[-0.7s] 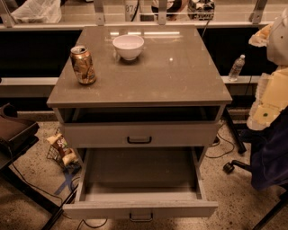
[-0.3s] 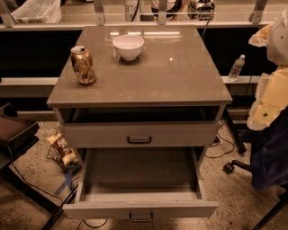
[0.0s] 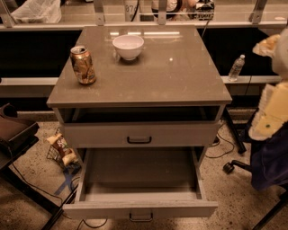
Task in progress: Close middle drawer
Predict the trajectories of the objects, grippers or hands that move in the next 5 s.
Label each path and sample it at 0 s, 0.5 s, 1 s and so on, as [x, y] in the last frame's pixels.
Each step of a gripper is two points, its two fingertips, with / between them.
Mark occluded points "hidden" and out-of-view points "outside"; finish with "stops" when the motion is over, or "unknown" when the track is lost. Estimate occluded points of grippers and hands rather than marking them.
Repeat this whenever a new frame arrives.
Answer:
robot gripper: [253, 50]/[253, 137] [253, 99]/[245, 179] [242, 134]/[234, 195] [227, 164]/[222, 196] [211, 193]/[210, 198] [207, 200]/[206, 205] [203, 206]/[203, 210] [199, 212]/[200, 217] [195, 217]/[195, 223] [191, 219]/[190, 225] [183, 217]/[184, 223]

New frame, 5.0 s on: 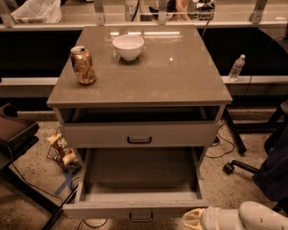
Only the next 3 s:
gray drawer with black handle: [140, 182] [140, 177] [140, 172] [140, 168] [140, 164] [140, 159] [140, 153]
robot gripper: [183, 217]/[184, 223] [179, 211]/[179, 216] [176, 202]/[175, 206] [173, 191]/[173, 195] [170, 181]/[170, 184] [170, 173]/[170, 177] [170, 165]/[170, 169]

